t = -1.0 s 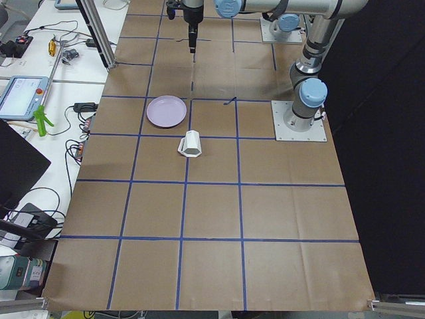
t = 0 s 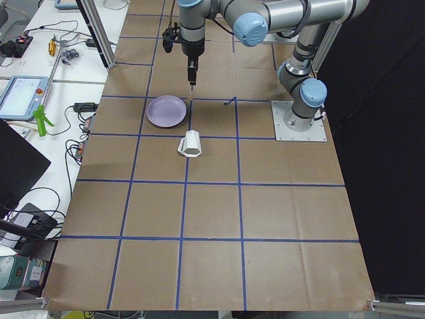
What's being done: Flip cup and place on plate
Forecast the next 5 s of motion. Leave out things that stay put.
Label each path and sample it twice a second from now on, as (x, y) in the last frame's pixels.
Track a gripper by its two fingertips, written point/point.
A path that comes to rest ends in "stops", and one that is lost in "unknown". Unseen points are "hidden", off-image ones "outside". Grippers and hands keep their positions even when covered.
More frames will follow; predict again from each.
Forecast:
white faceted cup: (191, 144) hidden hidden hidden hidden (190, 144) (188, 144) (184, 128) (178, 111) (170, 103) (166, 103)
black robot gripper: (192, 85)/(192, 80) (191, 126)/(192, 121) (190, 167)/(192, 163) (190, 163)/(193, 158) (190, 155)/(193, 149) (190, 147)/(194, 142) (188, 145)/(191, 142) (184, 130)/(186, 128) (176, 115)/(178, 113) (169, 103)/(171, 101) (167, 100)/(169, 98)

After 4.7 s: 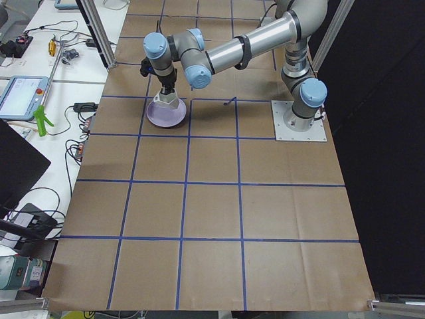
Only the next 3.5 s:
black robot gripper: (167, 99)/(169, 97) (167, 101)/(170, 98) (167, 103)/(171, 100) (165, 98)/(164, 94) (172, 74)/(170, 69) (181, 51)/(180, 46) (192, 52)/(191, 46) (199, 52)/(199, 47)

